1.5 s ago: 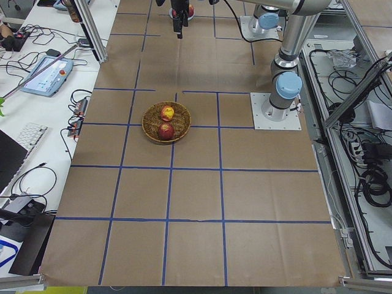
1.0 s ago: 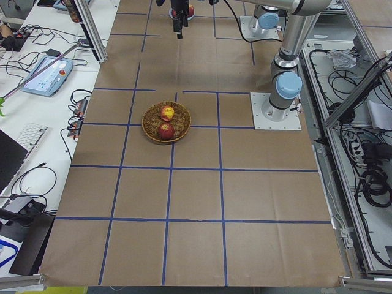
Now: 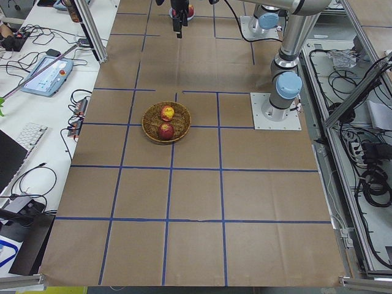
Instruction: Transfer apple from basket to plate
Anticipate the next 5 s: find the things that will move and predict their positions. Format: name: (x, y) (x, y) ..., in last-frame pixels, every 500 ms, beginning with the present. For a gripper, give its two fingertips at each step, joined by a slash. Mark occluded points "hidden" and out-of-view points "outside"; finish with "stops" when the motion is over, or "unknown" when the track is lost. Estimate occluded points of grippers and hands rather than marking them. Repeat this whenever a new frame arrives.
yellow-red apple: (167, 113) (167, 113) (167, 113) (167, 113) (167, 113) (167, 113) (166, 106) (166, 95) (169, 79) (172, 64) (174, 56)
robot's left gripper: (180, 38)/(185, 27) (180, 38)/(185, 27) (173, 58)/(180, 46) (169, 94)/(177, 82) (167, 115)/(176, 103) (167, 121)/(174, 110) (167, 118)/(172, 110) (165, 87)/(169, 81) (173, 65)/(175, 60) (175, 61)/(177, 56) (176, 63)/(178, 58)

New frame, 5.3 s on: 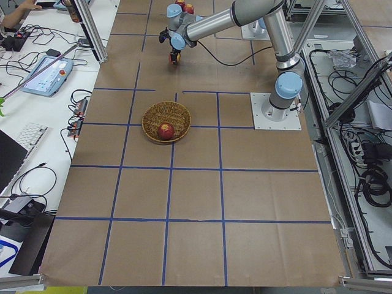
robot's left gripper: (176, 64)/(178, 58) (172, 57)/(177, 48) (176, 38)/(182, 29) (180, 39)/(186, 29) (177, 42)/(183, 31) (176, 44)/(182, 33) (177, 46)/(183, 35) (176, 46)/(182, 35) (177, 47)/(183, 36) (176, 48)/(182, 37) (175, 51)/(181, 39)
robot's right gripper: outside outside outside outside (181, 21)/(183, 12) (176, 44)/(178, 35) (173, 58)/(176, 49) (174, 63)/(176, 54) (173, 58)/(174, 53) (173, 31)/(174, 26) (178, 6)/(179, 1)

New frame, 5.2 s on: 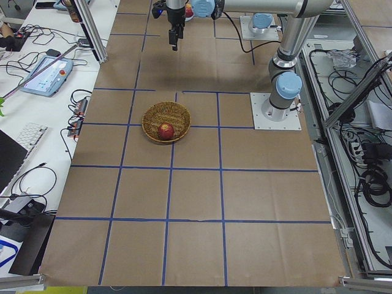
robot's right gripper: (182, 2)/outside outside (182, 3)/outside (182, 5)/(182, 0) (181, 4)/outside outside outside outside stops

